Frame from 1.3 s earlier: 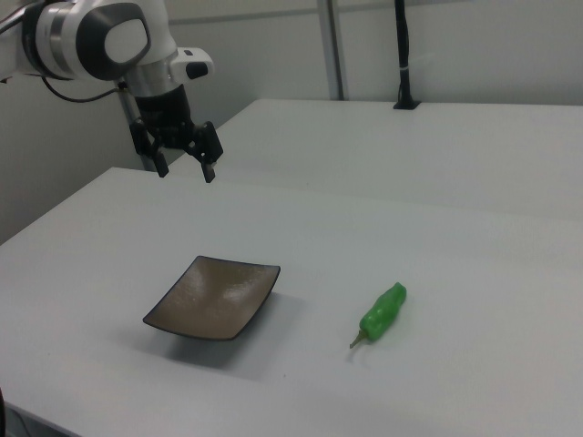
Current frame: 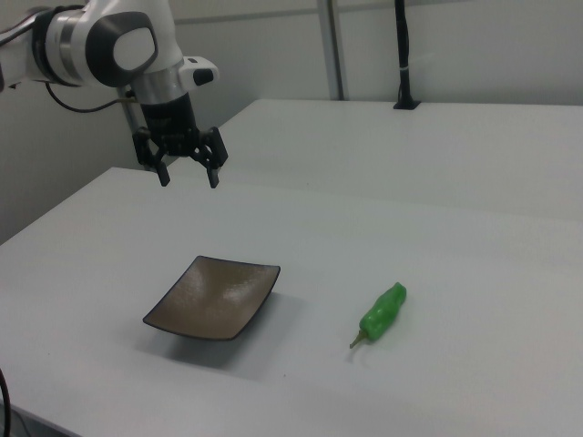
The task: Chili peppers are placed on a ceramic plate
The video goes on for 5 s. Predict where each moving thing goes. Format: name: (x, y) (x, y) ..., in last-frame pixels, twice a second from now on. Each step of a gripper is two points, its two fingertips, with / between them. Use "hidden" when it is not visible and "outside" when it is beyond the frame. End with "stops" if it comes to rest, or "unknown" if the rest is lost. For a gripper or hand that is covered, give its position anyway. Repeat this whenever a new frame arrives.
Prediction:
green chili pepper: (382, 313) (382, 313) (382, 313) (382, 313) (382, 313) (382, 313) (368, 304) (353, 293) (331, 281) (265, 262) (208, 249)
gripper: (214, 186)/(169, 184) (229, 180)/(185, 179) (295, 188)/(250, 183) (361, 236)/(317, 227) (402, 281)/(358, 272) (404, 317)/(360, 305) (396, 325)/(372, 319) (390, 322)/(371, 317) (345, 288)/(326, 284) (281, 259)/(261, 257) (217, 257)/(197, 255)

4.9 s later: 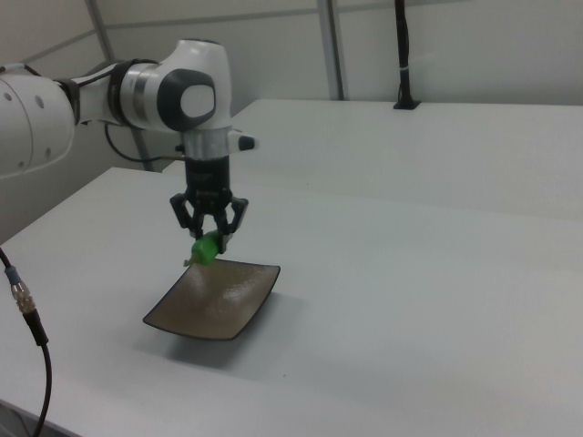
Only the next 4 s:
green chili pepper: (209, 246) (206, 272) (206, 289) (212, 292) (219, 294) stops
gripper: (222, 253)/(202, 251) (209, 288)/(190, 285) (217, 295)/(199, 293) (227, 301)/(210, 298) (235, 299)/(206, 295) (238, 274)/(199, 268) (221, 212)/(181, 207) (197, 178)/(156, 173) (191, 172)/(151, 167)

